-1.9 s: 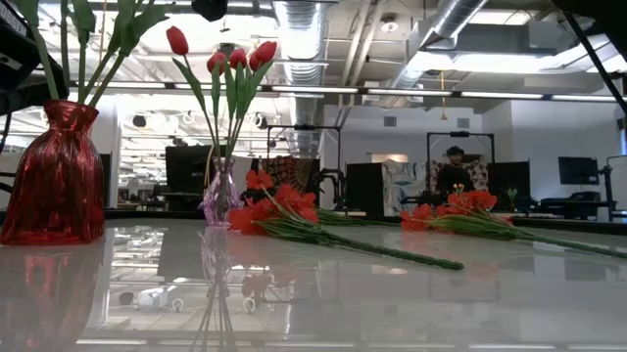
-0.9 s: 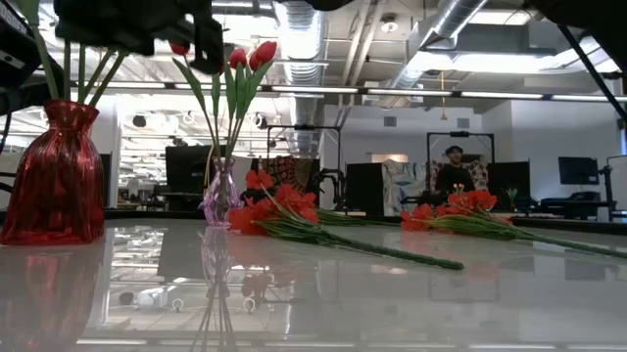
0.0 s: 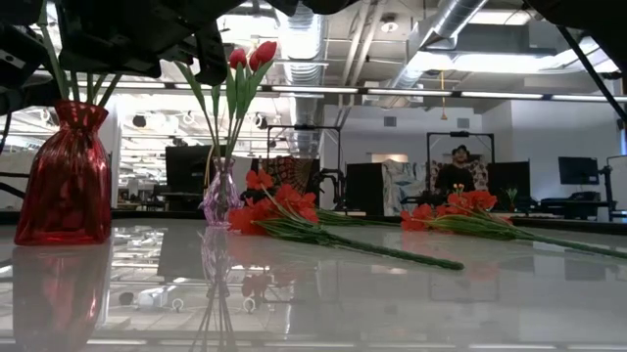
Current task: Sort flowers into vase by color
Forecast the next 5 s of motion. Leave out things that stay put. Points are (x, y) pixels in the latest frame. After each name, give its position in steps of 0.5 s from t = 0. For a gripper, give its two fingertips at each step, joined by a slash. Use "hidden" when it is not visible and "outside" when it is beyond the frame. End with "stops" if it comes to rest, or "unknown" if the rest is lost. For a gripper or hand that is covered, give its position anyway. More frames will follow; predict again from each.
robot's left gripper: outside outside outside outside outside outside outside outside (62, 81)/(51, 67) (102, 96)/(92, 85) (124, 108)/(118, 99)
robot's right gripper: (73, 59)/(76, 61) (72, 60)/(77, 61) (71, 60)/(77, 61) (73, 60)/(81, 62) (65, 43)/(103, 51) (45, 11)/(99, 32) outside/(172, 8) (317, 39)/(313, 44) (374, 101)/(376, 103) (399, 120)/(404, 125) (435, 138)/(447, 146)

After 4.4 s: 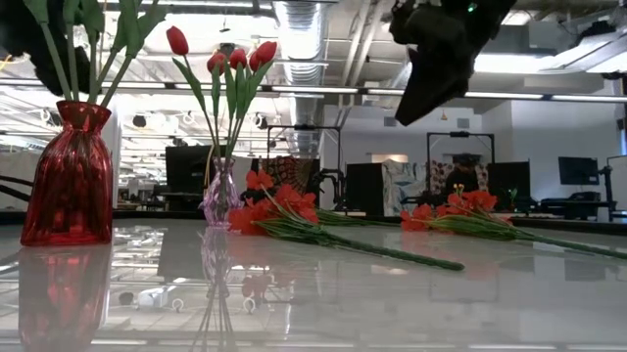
robot's left gripper: (96, 93)/(87, 82) (125, 108)/(120, 100) (128, 102)/(122, 93) (131, 99)/(125, 89) (127, 101)/(119, 92) (121, 100)/(112, 90) stops
robot's right gripper: (396, 121)/(401, 125) (416, 126)/(426, 134) (477, 154)/(494, 158) (444, 115)/(455, 129) (593, 49)/(557, 78) (612, 145)/(575, 160) (609, 160)/(566, 172) (608, 156)/(564, 171) (604, 154)/(530, 168) (607, 144)/(526, 157) outside

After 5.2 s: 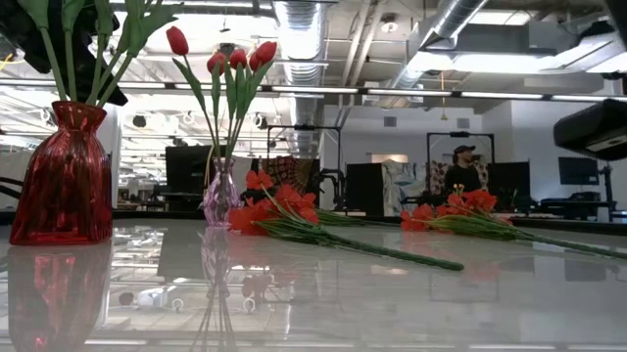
single long-stemmed tulip: hidden hidden hidden hidden (292, 18) (214, 19) (150, 24) (142, 32) (139, 35) (137, 38) (136, 40)
robot's left gripper: (122, 103)/(115, 93) (121, 103)/(113, 93) (123, 103)/(116, 93) (132, 55)/(128, 43) (134, 56)/(130, 46) stops
robot's right gripper: outside outside (548, 193)/(547, 193) (404, 69)/(404, 69) (297, 28)/(297, 28) outside outside outside outside stops

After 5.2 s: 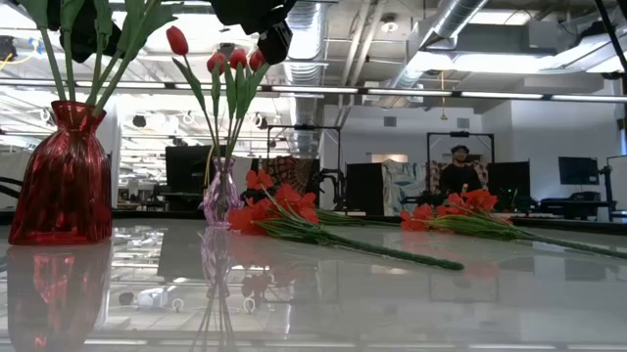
robot's right gripper: outside outside outside (153, 6)/(153, 6) (133, 42)/(132, 41) (132, 57)/(131, 56) (133, 63)/(132, 61) (132, 59)/(130, 57) (132, 60)/(125, 52) (131, 59)/(113, 37) (139, 52)/(111, 3)

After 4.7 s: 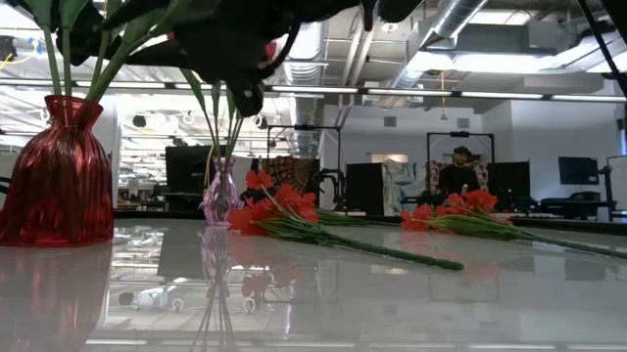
robot's left gripper: (129, 63)/(126, 54) (129, 63)/(126, 54) (128, 63)/(125, 53) (128, 61)/(125, 52) (126, 60)/(122, 50) (124, 53)/(119, 42) (120, 59)/(115, 49) (119, 59)/(114, 49) (118, 61)/(113, 51) (120, 61)/(116, 52) (104, 97)/(104, 91)
robot's right gripper: (133, 57)/(107, 24) (158, 69)/(133, 22) (146, 62)/(131, 19) outside outside (272, 15)/(274, 17) outside outside outside outside (366, 51)/(367, 52)

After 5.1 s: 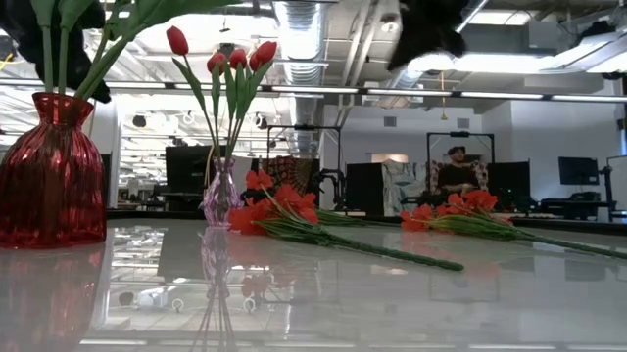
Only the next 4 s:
red-orange flower bunch: (490, 225) (490, 225) (490, 225) (489, 226) (483, 204) (474, 135) (490, 18) hidden hidden
robot's left gripper: (107, 100)/(106, 95) (122, 107)/(122, 104) (125, 114)/(125, 112) stops
robot's right gripper: (382, 67)/(383, 68) (456, 153)/(465, 154) (475, 165)/(503, 172) (479, 221)/(514, 222) (502, 247)/(512, 245) (494, 176)/(497, 177) (520, 15)/(521, 19) outside outside

